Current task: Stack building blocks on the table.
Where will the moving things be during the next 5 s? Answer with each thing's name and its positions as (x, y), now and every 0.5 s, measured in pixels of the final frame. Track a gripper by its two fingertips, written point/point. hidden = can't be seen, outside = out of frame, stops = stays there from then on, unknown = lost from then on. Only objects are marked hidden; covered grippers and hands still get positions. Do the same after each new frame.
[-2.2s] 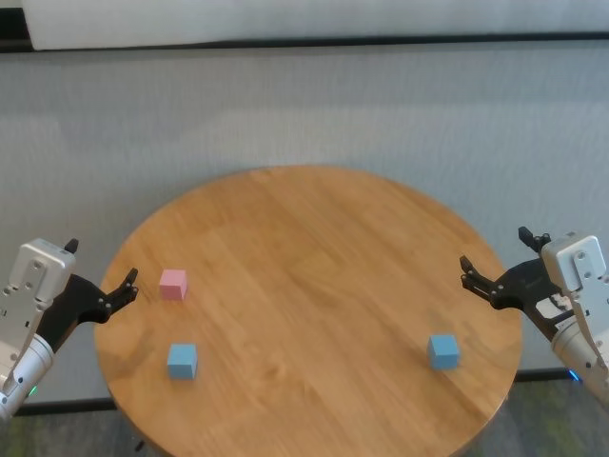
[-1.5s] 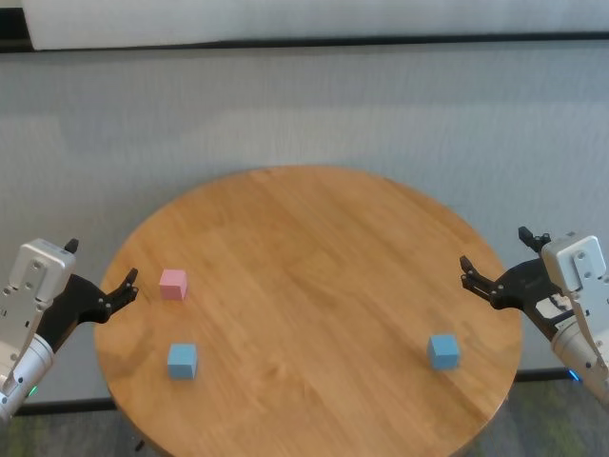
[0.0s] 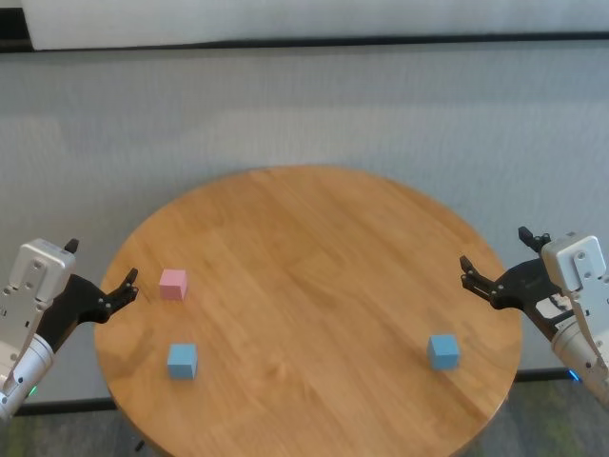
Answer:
robot's left gripper: (76, 236)/(132, 263) (80, 239)/(134, 267) (90, 262)/(143, 292) (107, 302)/(156, 333) (118, 326)/(168, 353) (121, 330)/(174, 350) (127, 331)/(182, 346) (139, 338)/(195, 352) (145, 346)/(201, 359) stops

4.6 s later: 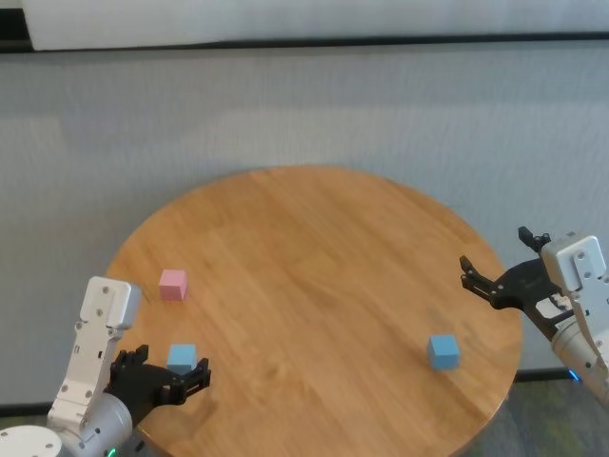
robot's left gripper: (147, 345)/(202, 358) (147, 343)/(202, 355) (148, 344)/(202, 355) (149, 344)/(203, 355) (148, 343)/(202, 354) (150, 341)/(204, 353) (151, 339)/(205, 351) (151, 339)/(204, 351) (156, 340)/(198, 350) (164, 342)/(190, 348) (169, 337)/(191, 343)

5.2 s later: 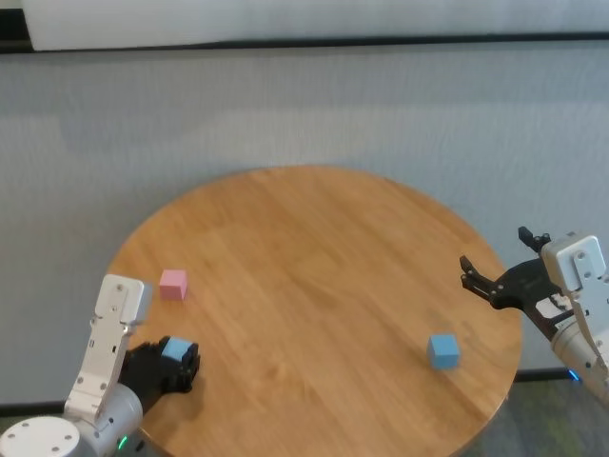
light blue cube: (177, 354) (201, 327) (246, 315) (279, 310) (297, 319) (312, 326) (310, 327) (311, 329) stops
robot's left gripper: (174, 330)/(196, 336) (206, 306)/(227, 315) (251, 295)/(270, 307) (285, 293)/(303, 306) (306, 301)/(323, 315) (315, 308)/(331, 321) (313, 311)/(329, 324) (310, 311)/(328, 326) (308, 306)/(335, 328) (303, 281)/(343, 307) (268, 229)/(319, 249)

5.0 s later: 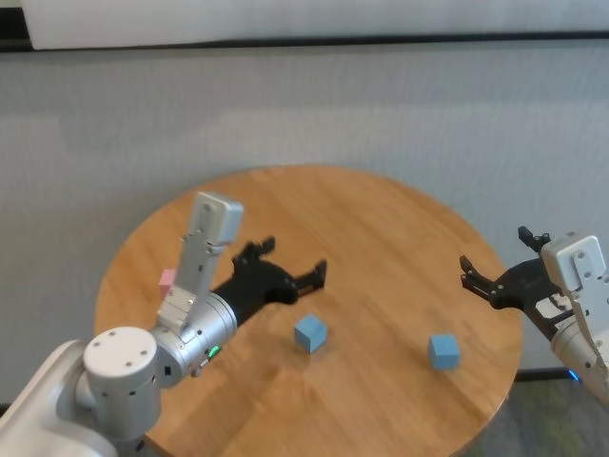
robot's left gripper: (268, 229)/(319, 249) (224, 204)/(280, 218) (201, 207)/(259, 219) stops
robot's right gripper: (460, 264)/(512, 237) (460, 264)/(512, 237) (460, 264)/(512, 237) (460, 264)/(512, 237) (460, 264)/(512, 237) (458, 267)/(509, 240) (456, 292)/(505, 264) (466, 322)/(512, 300) (459, 341)/(507, 326) (443, 356)/(494, 342) (438, 363)/(489, 348)

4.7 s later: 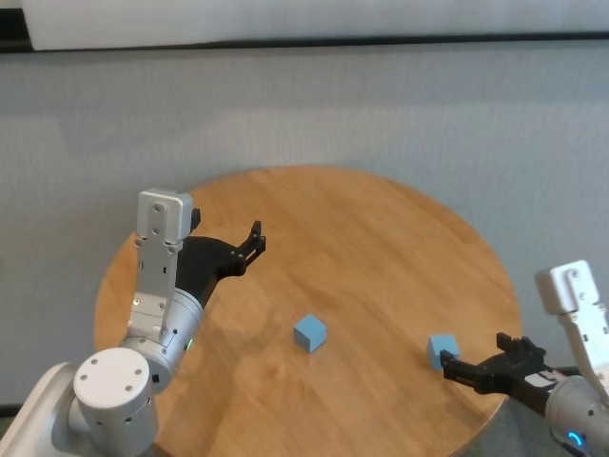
robot's right gripper: (440, 361)/(491, 346) (436, 362)/(487, 347) (429, 356)/(480, 344) (424, 355)/(476, 345) (421, 355)/(472, 345) (420, 354)/(470, 344) (418, 352)/(469, 343) (418, 352)/(468, 343) (424, 351)/(462, 343) (432, 349)/(455, 345) (434, 349)/(453, 346)

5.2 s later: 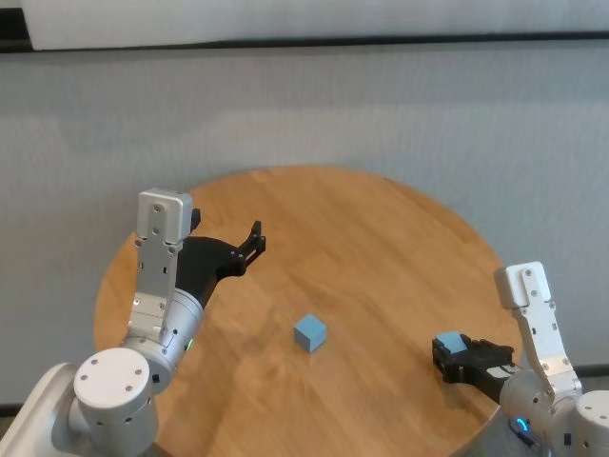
light blue cube: (451, 348) (450, 348) (431, 327) (393, 311) (375, 295) (354, 284) (332, 275) (319, 291) (317, 304) (316, 312) (316, 320)
robot's right gripper: (434, 349)/(452, 346) (430, 345)/(449, 341) (408, 328)/(425, 321) (372, 312)/(388, 304) (354, 302)/(369, 293) (335, 298)/(350, 289) (315, 291)/(328, 280) (303, 302)/(316, 291) (301, 314)/(314, 302) (301, 324)/(313, 313) (299, 330)/(312, 318)

